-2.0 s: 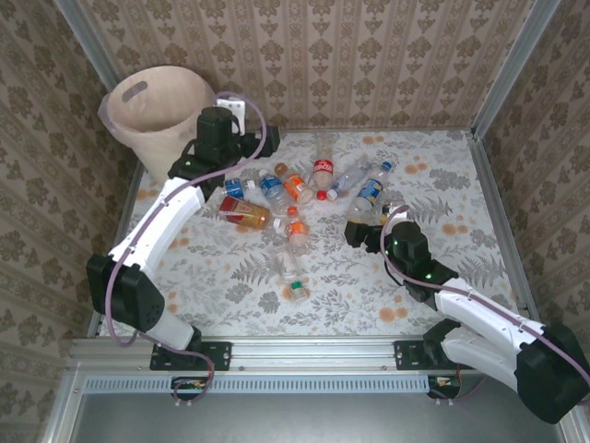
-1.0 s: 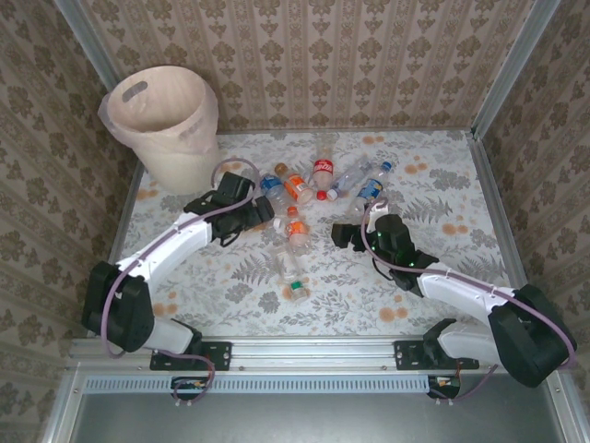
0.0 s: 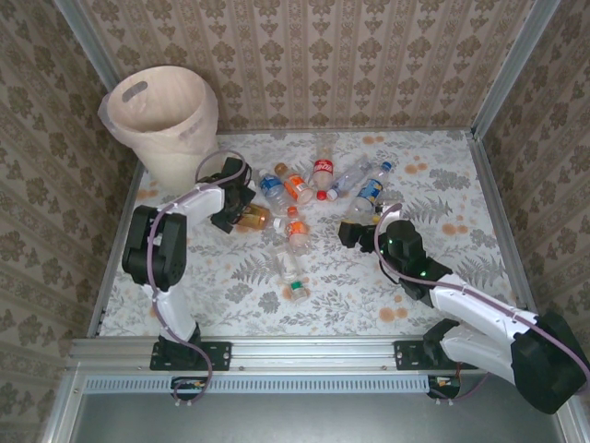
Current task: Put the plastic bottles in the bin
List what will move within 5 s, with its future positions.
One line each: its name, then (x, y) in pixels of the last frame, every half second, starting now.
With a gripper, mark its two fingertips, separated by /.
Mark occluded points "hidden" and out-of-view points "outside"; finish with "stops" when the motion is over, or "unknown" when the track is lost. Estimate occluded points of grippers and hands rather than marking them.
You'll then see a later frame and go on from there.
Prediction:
amber bottle with red label: (248, 215) (246, 215) (232, 217) (215, 219) (189, 215) (150, 168) (130, 122) (137, 93) (153, 102) (171, 120) hidden
white-capped bottle with blue label: (227, 190) (227, 191) (228, 194) (229, 198) stops
robot's left gripper: (228, 223)/(244, 200) (228, 222)/(240, 202) (222, 226)/(234, 209) (201, 222)/(216, 205) (160, 209)/(178, 193) (108, 157)/(132, 139) (93, 92)/(122, 80) (105, 59)/(137, 60) (129, 66)/(161, 80) (140, 67)/(176, 85) (172, 76)/(210, 90)
robot's right gripper: (344, 221)/(373, 219) (344, 221)/(373, 219) (345, 222)/(374, 220) (340, 224)/(369, 221) (332, 222)/(361, 217) (328, 220)/(356, 215) (328, 220)/(356, 214) (330, 216)/(359, 210) (333, 215)/(362, 209) (332, 217)/(361, 211) (339, 217)/(370, 215)

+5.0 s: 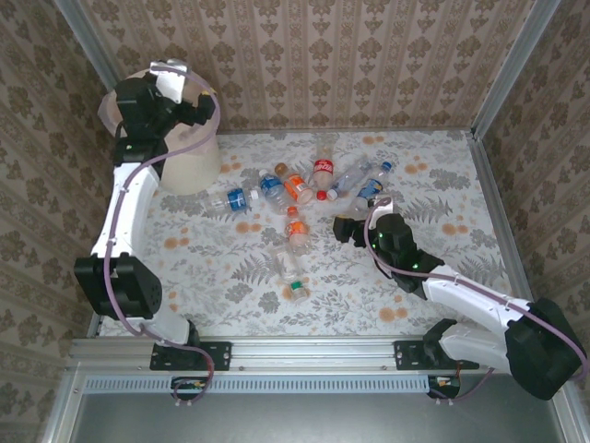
large blue-capped water bottle: (369, 193) (369, 193) (369, 193) (369, 193) (370, 193) (375, 196) (363, 193) (329, 190) (309, 186) (304, 184) (290, 176)
robot's left gripper: (172, 76)/(209, 90) (180, 101)/(216, 98) (183, 146)/(215, 135) (158, 180)/(188, 162) (168, 180)/(196, 164) (180, 180)/(206, 165) (225, 176)/(250, 169) (280, 181)/(302, 180) (304, 190)/(322, 187) (309, 186)/(320, 183) (292, 178)/(304, 175)
robot's right gripper: (339, 217)/(369, 214) (350, 222)/(381, 224) (355, 212)/(383, 220) (345, 200)/(372, 210) (351, 207)/(370, 213) (361, 217)/(377, 222) (347, 221)/(363, 221) (318, 223)/(333, 219) (303, 221)/(316, 215) (293, 225)/(317, 214) (308, 213)/(336, 200)

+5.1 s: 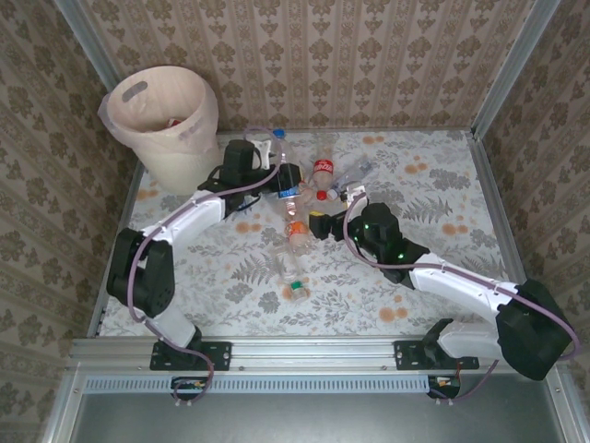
large blue-capped water bottle: (288, 174) (243, 152) (184, 108) (148, 80) (151, 76) (168, 89) (180, 99) (184, 111) stops
robot's left gripper: (288, 176)/(301, 174) (242, 151)/(259, 149) (177, 107)/(197, 101) (125, 74)/(147, 64) (137, 65)/(158, 59) (162, 84)/(180, 79) (168, 96)/(192, 91) (157, 86)/(186, 78) (167, 92)/(197, 81) (207, 135)/(239, 123) (241, 194)/(275, 184)
robot's right gripper: (312, 211)/(342, 200) (325, 207)/(357, 199) (328, 204)/(360, 198) (332, 206)/(364, 201) (340, 205)/(373, 202) (348, 207)/(381, 206) (350, 208)/(383, 207) (352, 209)/(385, 209) (356, 213)/(388, 214) (358, 212)/(389, 214) (362, 215)/(392, 219)

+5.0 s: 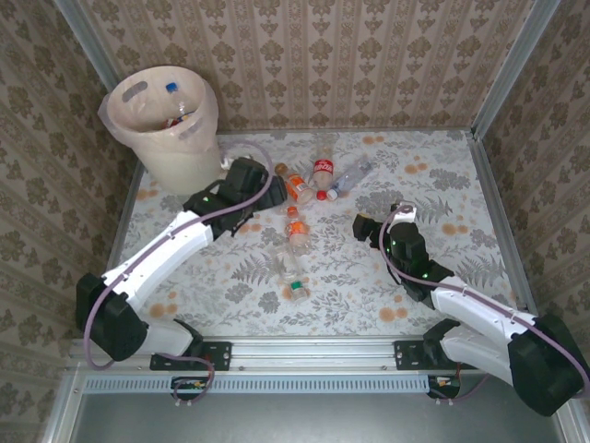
clear bottle with green band: (289, 270) (289, 270) (285, 273) (279, 274) (275, 275) (265, 254) (246, 220) (206, 167) (172, 123) (151, 97) (143, 100)
robot's left gripper: (243, 197)/(277, 187) (263, 251)/(297, 253) (262, 265)/(294, 266) (264, 266)/(289, 267) (265, 266)/(287, 266) (260, 249)/(281, 248) (232, 209)/(254, 205) (183, 161)/(206, 153) (147, 109)/(169, 99) (116, 79)/(139, 68) (111, 95)/(133, 86)
robot's right gripper: (362, 215)/(392, 219) (362, 215)/(392, 220) (361, 216)/(391, 221) (359, 219)/(389, 223) (357, 221)/(386, 224) (341, 219)/(369, 219) (328, 216)/(355, 213) (324, 206)/(351, 204) (326, 202)/(354, 200) (332, 203)/(360, 202) (339, 208)/(367, 208)

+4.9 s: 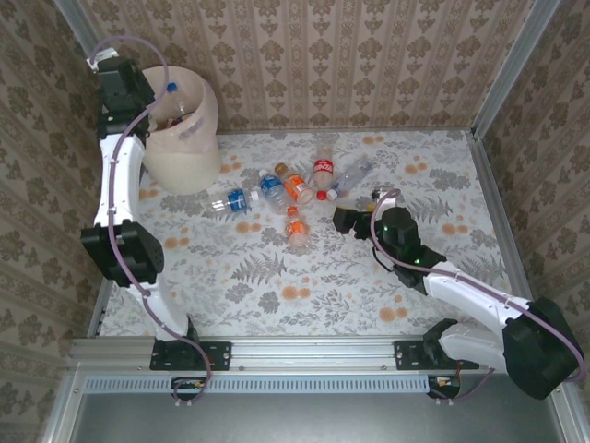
clear bottle with green band: (143, 100) hidden hidden hidden hidden hidden (149, 129) stops
robot's left gripper: (112, 91)/(134, 81) (102, 110)/(128, 101) (101, 111)/(132, 99) (128, 99)/(164, 87) (172, 109)/(207, 98) (212, 128)/(247, 126) (230, 173)/(254, 193) (222, 186)/(242, 207) (225, 200)/(243, 215) (226, 205)/(240, 215) (226, 197)/(241, 205)
robot's right gripper: (338, 207)/(367, 207) (344, 211)/(372, 211) (345, 212)/(374, 213) (347, 215)/(376, 215) (345, 219)/(375, 219) (345, 219)/(374, 220) (347, 220)/(376, 221) (349, 218)/(379, 218) (349, 219)/(379, 220) (349, 219)/(379, 220) (344, 222)/(373, 220)

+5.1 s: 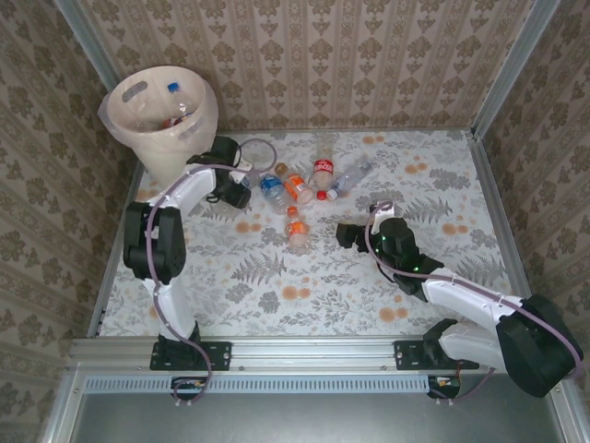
white-capped bottle with blue label: (236, 190) (240, 170) (247, 149) (241, 109) (206, 84) (157, 75) (140, 81) (149, 105) (165, 126) (167, 132) hidden
robot's left gripper: (226, 193)/(242, 201) (233, 171)/(250, 177) (248, 154)/(264, 159) (239, 113)/(257, 118) (200, 86)/(222, 86) (137, 79)/(162, 74) (120, 85)/(143, 79) (128, 104)/(154, 95) (126, 101)/(161, 88) (156, 99)/(191, 88) (202, 125)/(236, 115)
robot's right gripper: (342, 223)/(371, 221) (327, 220)/(356, 214) (324, 219)/(352, 212) (324, 219)/(352, 212) (324, 220)/(352, 212) (324, 220)/(352, 212) (324, 219)/(353, 211) (330, 215)/(359, 208) (331, 216)/(361, 210) (333, 216)/(363, 211) (330, 223)/(360, 221)

